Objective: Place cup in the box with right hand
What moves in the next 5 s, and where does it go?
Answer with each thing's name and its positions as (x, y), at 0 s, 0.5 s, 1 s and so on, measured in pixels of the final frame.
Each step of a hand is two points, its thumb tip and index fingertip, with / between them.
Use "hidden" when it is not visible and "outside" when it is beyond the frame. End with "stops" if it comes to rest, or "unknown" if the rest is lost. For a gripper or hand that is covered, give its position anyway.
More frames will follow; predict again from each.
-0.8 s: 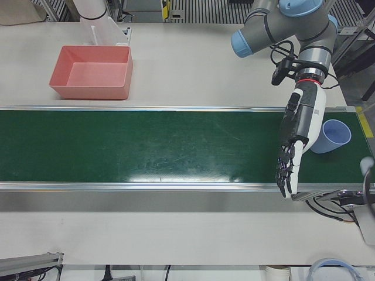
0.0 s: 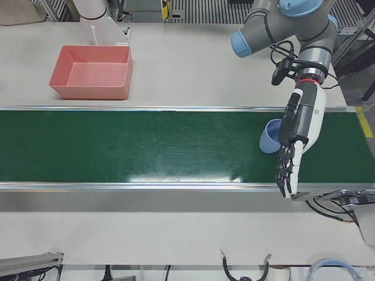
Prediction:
blue plastic cup: (275, 136) (240, 136) (206, 135) (170, 135) (133, 135) (97, 134) (62, 134) (27, 134) hidden hidden hidden

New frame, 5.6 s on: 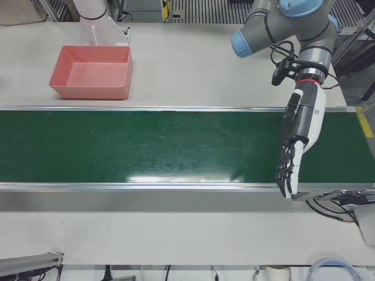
blue plastic cup: hidden hidden hidden (13, 51) (36, 60) (60, 69) (74, 75) (73, 77) (72, 79) stops
left robot hand: outside outside outside (14, 24)/(11, 46) (35, 26)/(36, 50) (57, 29)/(61, 54) (70, 30)/(77, 56) outside outside outside outside

